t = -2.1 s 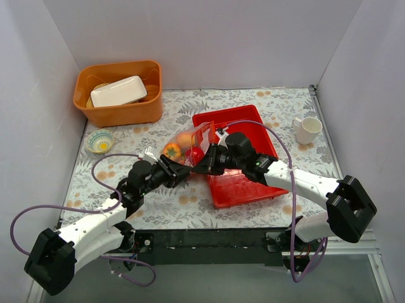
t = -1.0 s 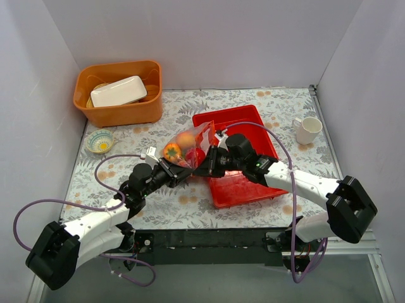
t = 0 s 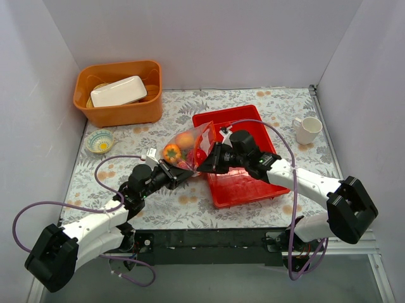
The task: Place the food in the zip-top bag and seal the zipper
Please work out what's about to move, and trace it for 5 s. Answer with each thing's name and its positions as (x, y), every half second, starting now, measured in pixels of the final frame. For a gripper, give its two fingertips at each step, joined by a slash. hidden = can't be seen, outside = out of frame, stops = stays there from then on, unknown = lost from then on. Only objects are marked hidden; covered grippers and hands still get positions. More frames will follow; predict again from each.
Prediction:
clear zip-top bag of fruit: (187, 150) (187, 150) (187, 151) (187, 151) (188, 151) (191, 154) (196, 159) stops
robot's left gripper: (193, 173)/(193, 172) (193, 175)/(195, 171) (195, 173)/(197, 169) (197, 171)/(197, 170) (198, 171)/(198, 171) (205, 178)/(205, 177) (213, 177)/(213, 177) (215, 174)/(215, 173) (214, 176)/(214, 175) (215, 176)/(215, 176) (217, 177)/(218, 177)
robot's right gripper: (198, 168)/(199, 168) (199, 166)/(200, 166) (199, 166)/(200, 167) (198, 167)/(199, 167) (198, 168)/(199, 169) (203, 175)/(204, 175) (213, 174)/(214, 175) (217, 169)/(217, 169) (216, 168)/(217, 169) stops

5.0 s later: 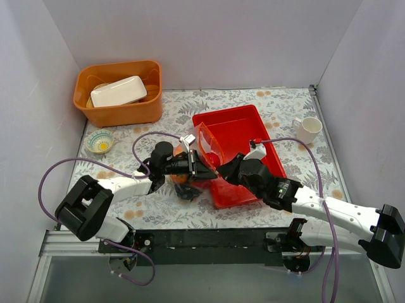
clear zip-top bag of fruit: (197, 162) (193, 160) (179, 151) (152, 132) (156, 139) (160, 147) (161, 147) (163, 148) (168, 153) (170, 156) (170, 156)
robot's left gripper: (217, 177)/(218, 177) (210, 175)/(211, 175) (184, 152)/(184, 152) (150, 125)/(151, 125) (157, 143)/(158, 142) (162, 155)/(162, 155) (163, 157)/(164, 157) (165, 160)/(165, 160) (165, 176)/(169, 168) (170, 188)/(173, 176) (174, 183)/(177, 172)
robot's right gripper: (219, 167)/(220, 167) (215, 170)/(216, 170) (190, 150)/(191, 150) (161, 123)/(161, 123) (182, 130)/(184, 130) (185, 137)/(197, 138) (186, 138)/(197, 140) (185, 143)/(185, 143) (191, 150)/(191, 150) (195, 153)/(195, 153) (196, 153)/(196, 153)

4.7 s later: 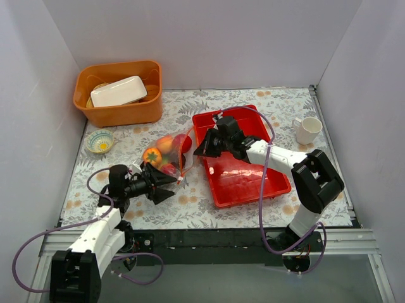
robot's left gripper: (174, 192)/(177, 179) (175, 182)/(178, 171) (175, 179)/(178, 171) (179, 176)/(179, 175) (180, 179)/(180, 179) stops
robot's right gripper: (195, 152)/(195, 152) (196, 153)/(196, 153) (196, 153)/(196, 153) (197, 154)/(197, 154) (193, 151)/(201, 153) (189, 157)/(203, 159) (183, 152)/(197, 155) (193, 154)/(193, 154) (192, 153)/(192, 153) (190, 152)/(201, 155) (191, 169)/(202, 171)

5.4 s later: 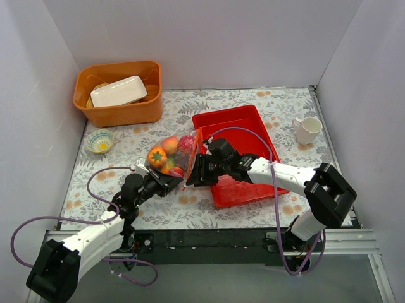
robot's right gripper: (187, 183)/(194, 184) (184, 184)/(189, 185) (185, 185)/(185, 186) (185, 186)/(186, 186) (186, 184)/(186, 184) (185, 182)/(185, 182) (185, 180)/(185, 180) (186, 179)/(186, 179) (187, 179)/(187, 179) (187, 180)/(187, 180) (189, 176)/(189, 176)

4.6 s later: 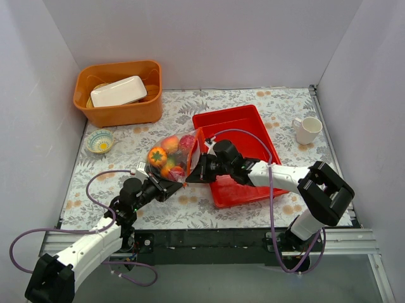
robot's left gripper: (182, 184)/(182, 183) (182, 184)/(182, 183) (181, 185)/(181, 185) (178, 188)/(179, 187) (176, 182)/(176, 181) (173, 185)/(173, 184) (171, 187)/(172, 186) (170, 188)/(170, 187) (170, 188)/(170, 187) (169, 187)/(170, 187) (162, 186)/(172, 173)
robot's right gripper: (187, 179)/(187, 179) (189, 176)/(189, 176) (190, 173)/(190, 173) (195, 165)/(195, 165) (196, 158)/(196, 158) (200, 154)/(200, 154) (207, 149)/(207, 149) (213, 144)/(213, 144) (217, 140)/(217, 140) (219, 135)/(225, 139) (232, 128)/(242, 132)

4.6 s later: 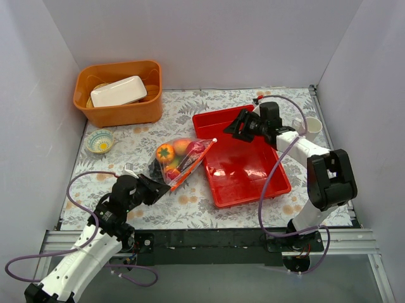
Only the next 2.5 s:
robot's left gripper: (169, 187)/(169, 186) (160, 181)/(172, 167) (151, 149)/(173, 141) (148, 129)/(167, 120) (140, 131)/(156, 119) (134, 129)/(151, 116)
robot's right gripper: (224, 131)/(232, 135) (236, 129)/(246, 133) (252, 133)/(265, 135) (261, 139)/(277, 141) (261, 142)/(281, 144) (263, 143)/(283, 146)

